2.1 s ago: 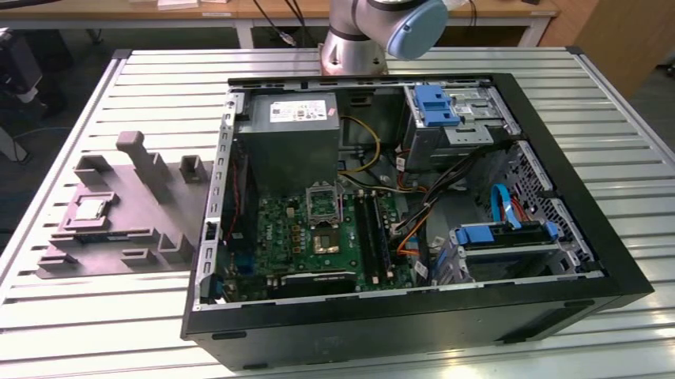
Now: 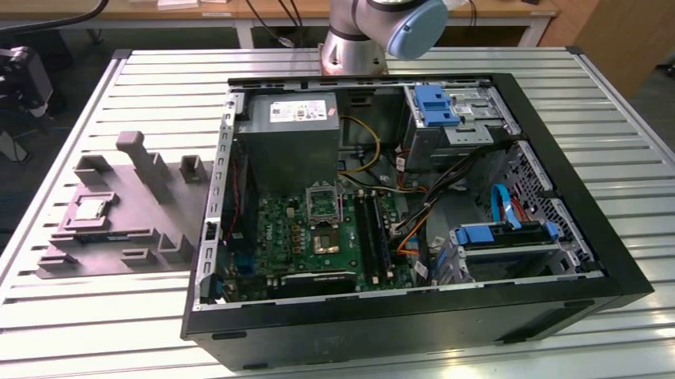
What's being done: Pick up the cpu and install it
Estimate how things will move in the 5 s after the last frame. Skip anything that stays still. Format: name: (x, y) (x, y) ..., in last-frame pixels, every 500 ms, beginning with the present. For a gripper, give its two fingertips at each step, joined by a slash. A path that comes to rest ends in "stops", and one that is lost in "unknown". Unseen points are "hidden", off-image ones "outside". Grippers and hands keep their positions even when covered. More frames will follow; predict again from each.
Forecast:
gripper: (52, 139)/(10, 143) (53, 142)/(11, 145) (53, 142)/(11, 146) (53, 142)/(12, 146) (53, 144)/(12, 148) (56, 148)/(15, 152) (61, 153)/(20, 157) (65, 158)/(25, 161) (66, 159)/(26, 163) (68, 162)/(29, 165) (71, 165)/(31, 170)

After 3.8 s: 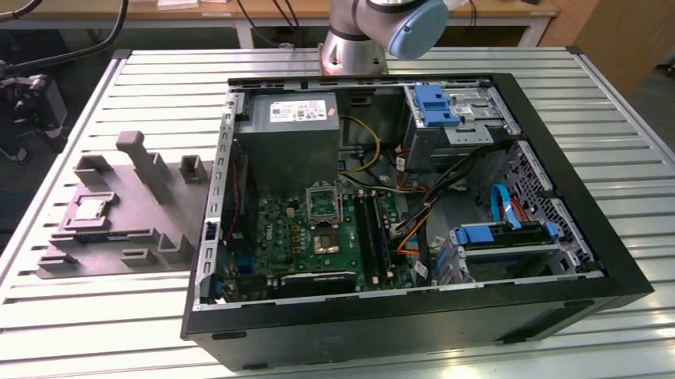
gripper: (66, 159)/(26, 162) (67, 160)/(27, 164) (70, 164)/(31, 168) (71, 169)/(32, 174) (72, 175)/(33, 180) stops

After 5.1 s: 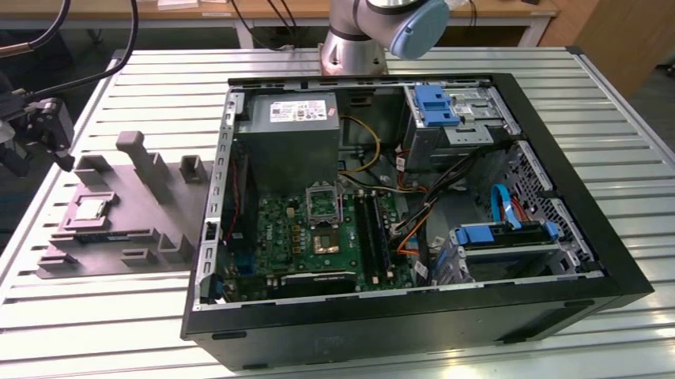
gripper: (74, 177)/(35, 183) (75, 178)/(36, 184) (81, 182)/(43, 188) (86, 187)/(48, 191) (89, 191)/(53, 195) (93, 195)/(57, 199) (96, 199)/(61, 202) stops

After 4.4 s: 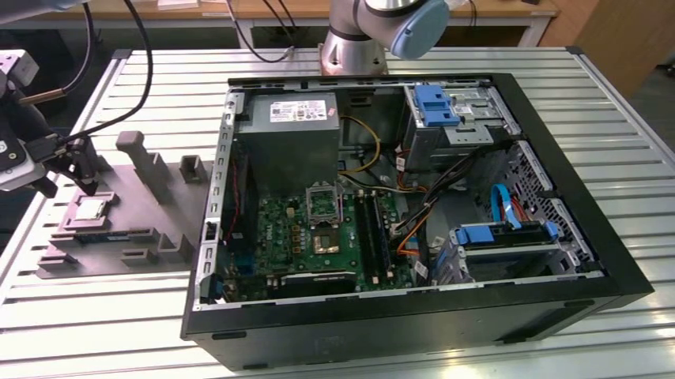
gripper: (98, 200)/(63, 204) (98, 201)/(64, 204) (99, 202)/(64, 204) (99, 202)/(64, 204) (100, 202)/(65, 205) (103, 206)/(69, 208) (106, 210)/(73, 211) (107, 213)/(75, 214) stops

